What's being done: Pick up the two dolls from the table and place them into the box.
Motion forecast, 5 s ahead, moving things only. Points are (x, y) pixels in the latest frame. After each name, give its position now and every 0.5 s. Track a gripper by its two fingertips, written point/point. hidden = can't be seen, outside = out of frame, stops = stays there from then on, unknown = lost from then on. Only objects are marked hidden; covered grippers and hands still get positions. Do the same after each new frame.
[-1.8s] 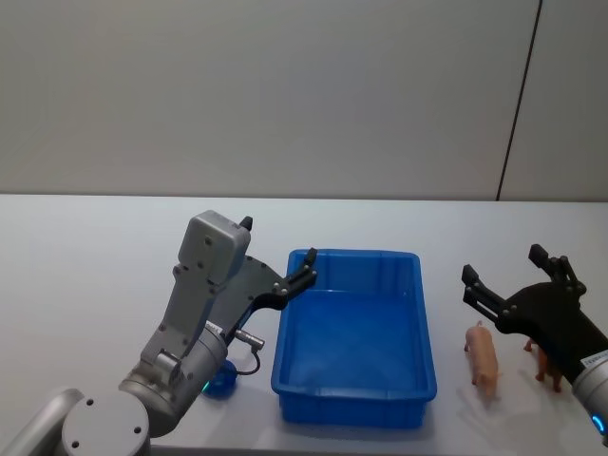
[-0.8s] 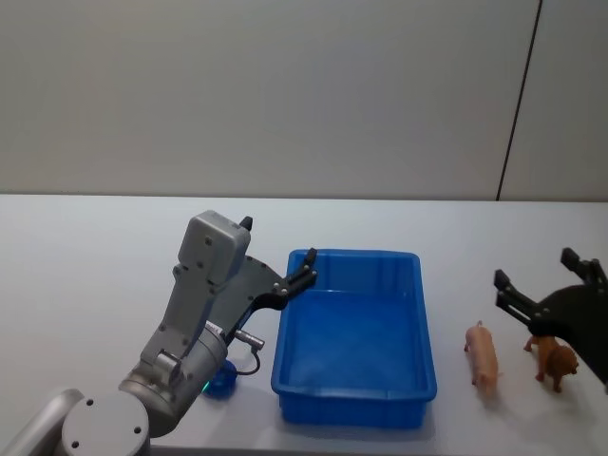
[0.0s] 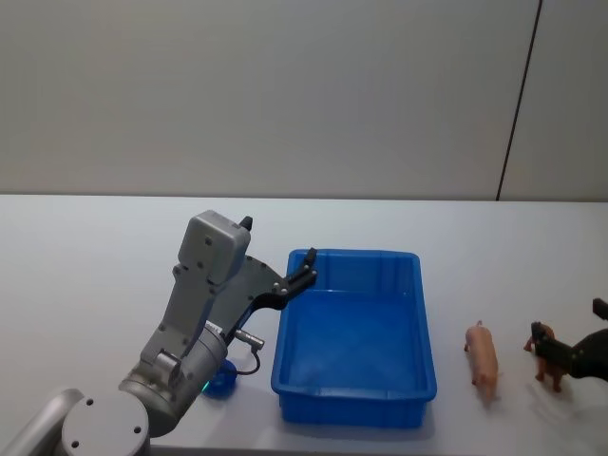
brown toy lion: (551, 355) (551, 355) (553, 354) (561, 345) (555, 292) (492, 279) (433, 282) (388, 347) (370, 367) (364, 371) (364, 371)
robot's right gripper: (533, 333)/(590, 309) (529, 359)/(582, 334) (534, 364)/(570, 346) (545, 353)/(567, 342) (536, 301)/(560, 289) (476, 272)/(499, 258) (418, 291)/(440, 276) (382, 311)/(408, 291) (367, 319)/(412, 284) (414, 311)/(463, 277) (452, 326)/(502, 294)

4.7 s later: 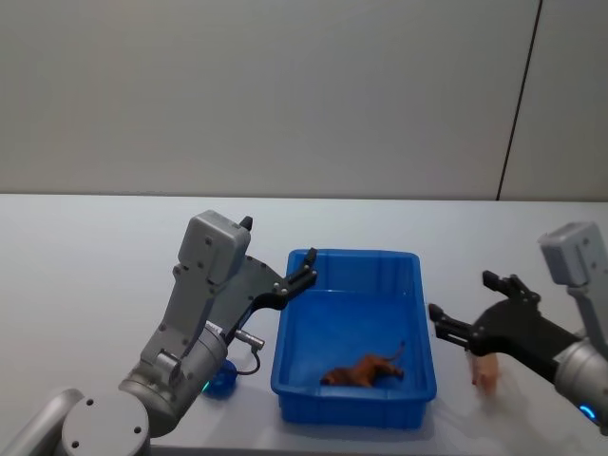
pink toy pig: (483, 359) (483, 359) (483, 359) (483, 349) (483, 338) (483, 318) (473, 270) (428, 264) (362, 324) (337, 337) (337, 337)
robot's right gripper: (431, 314)/(481, 282) (458, 335)/(508, 304) (459, 367)/(508, 337) (455, 383)/(498, 356) (466, 373)/(490, 359) (476, 336)/(496, 326) (466, 282)/(485, 272) (419, 285)/(438, 273) (381, 309)/(411, 288) (383, 305)/(431, 270) (427, 293)/(475, 258)

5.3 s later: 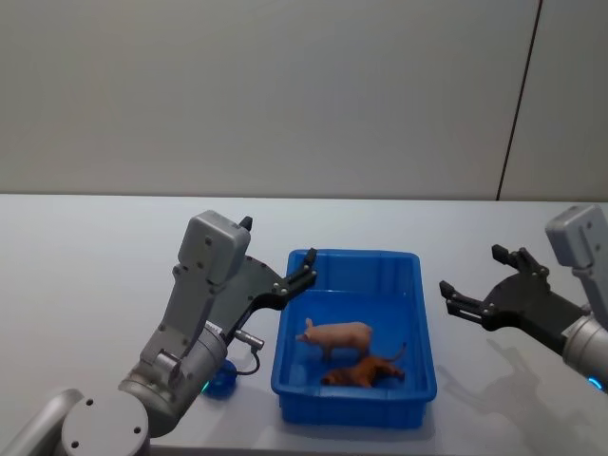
round blue toy: (218, 376) (218, 376) (218, 376) (218, 376) (218, 376) (218, 376) (220, 371) (216, 344) (252, 291) (310, 279) (339, 310)
robot's left gripper: (246, 220)/(306, 250) (219, 235)/(279, 265) (184, 290)/(244, 317) (174, 331)/(231, 356) (185, 350)/(237, 377) (196, 359)/(239, 385) (205, 363)/(230, 379) (203, 333)/(224, 347) (242, 280)/(258, 293) (303, 255)/(325, 276) (313, 239)/(355, 282)
robot's right gripper: (443, 291)/(491, 255) (454, 289)/(503, 253) stops

